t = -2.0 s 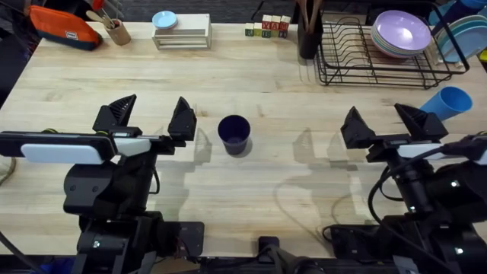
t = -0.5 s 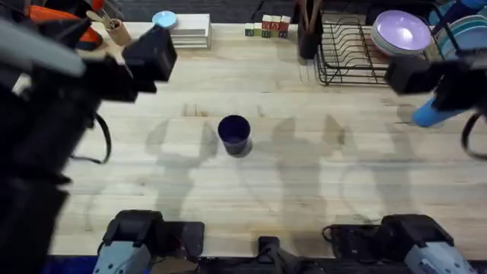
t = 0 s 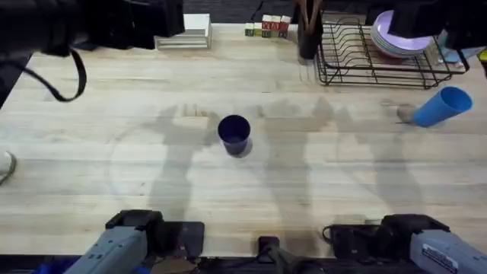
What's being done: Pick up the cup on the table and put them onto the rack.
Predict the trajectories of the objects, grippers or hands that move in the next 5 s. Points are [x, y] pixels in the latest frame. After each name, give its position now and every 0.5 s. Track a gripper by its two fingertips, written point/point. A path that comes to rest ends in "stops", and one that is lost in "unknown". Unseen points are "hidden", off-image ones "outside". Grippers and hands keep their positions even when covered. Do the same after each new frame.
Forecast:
light blue plastic cup: [444, 106] [444, 106] [444, 106] [444, 106] [444, 106] [444, 106] [444, 106] [444, 106] [445, 105] [445, 104] [476, 69]
robot's left gripper: [113, 4]/[169, 11] [125, 15]/[176, 21] stops
robot's right gripper: [402, 13]/[462, 6] [392, 24]/[448, 18] [440, 35]/outside [463, 52]/outside [447, 66]/outside [428, 82]/[473, 95] [421, 86]/[464, 98] [421, 86]/[455, 96] [428, 93]/[435, 95] [434, 93]/[434, 93] [484, 49]/[484, 49]

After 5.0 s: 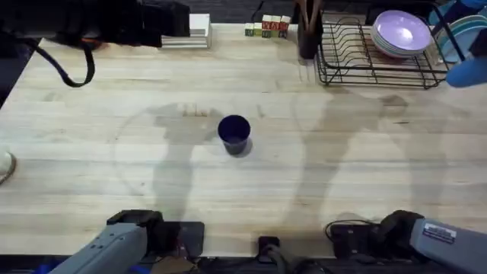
light blue plastic cup: [476, 69] [425, 5] [370, 19] [347, 43] [342, 52] [340, 56] [340, 56] [342, 53] hidden hidden hidden
robot's right gripper: [484, 49]/[484, 49] outside [364, 10]/[364, 10] [342, 35]/[342, 35] [336, 49]/[336, 49] [332, 48]/[340, 45] [331, 45]/[342, 42] [347, 15]/[370, 8] [355, 23]/[401, 11] [296, 48]/[331, 32] [244, 96]/[272, 70]

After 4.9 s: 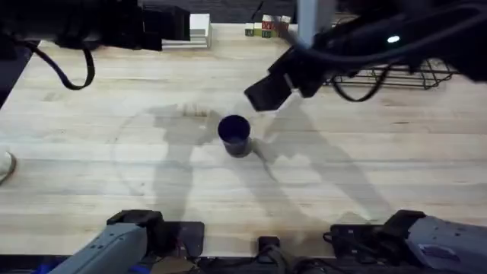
dark purple plastic cup: [234, 134] [234, 134] [234, 134] [238, 133] [252, 116] [288, 68] [345, 27] [382, 22] [394, 19] [396, 15] [393, 18]
robot's left gripper: [126, 21]/[177, 27] [126, 22]/[177, 27] [126, 22]/[177, 27] [126, 22]/[177, 27] [126, 22]/[177, 27] [126, 22]/[177, 27] [126, 22]/[177, 27] [126, 22]/[177, 27] [149, 17]/[195, 21] [211, 15]/[247, 17] [263, 42]/[296, 51]
robot's right gripper: [249, 89]/[279, 62] [236, 115]/[261, 90] [237, 127]/[257, 106] [246, 119]/[248, 117] [252, 108]/[252, 108] [298, 53]/[298, 53] [364, 11]/[364, 11] [405, 8]/[405, 8] [420, 3]/[420, 3] outside outside

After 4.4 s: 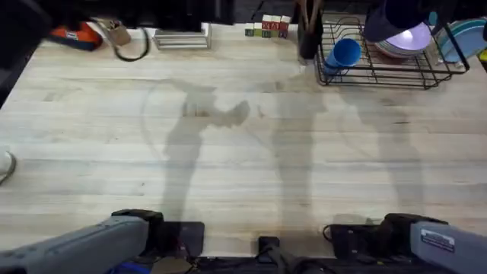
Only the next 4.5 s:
dark purple plastic cup: [396, 14] [394, 18] [391, 21] [387, 24] [376, 26] [365, 34] [353, 44] [348, 49] stops
robot's left gripper: [195, 16]/[232, 16] [258, 37]/[292, 45] [266, 44]/[299, 53] stops
robot's right gripper: outside outside [421, 1]/[421, 0] [403, 18]/[403, 18] [394, 16]/[394, 16] [382, 21]/[382, 21] [369, 36]/[369, 36] [364, 37]/[365, 37] [359, 38]/[370, 37] [380, 18]/[401, 15]

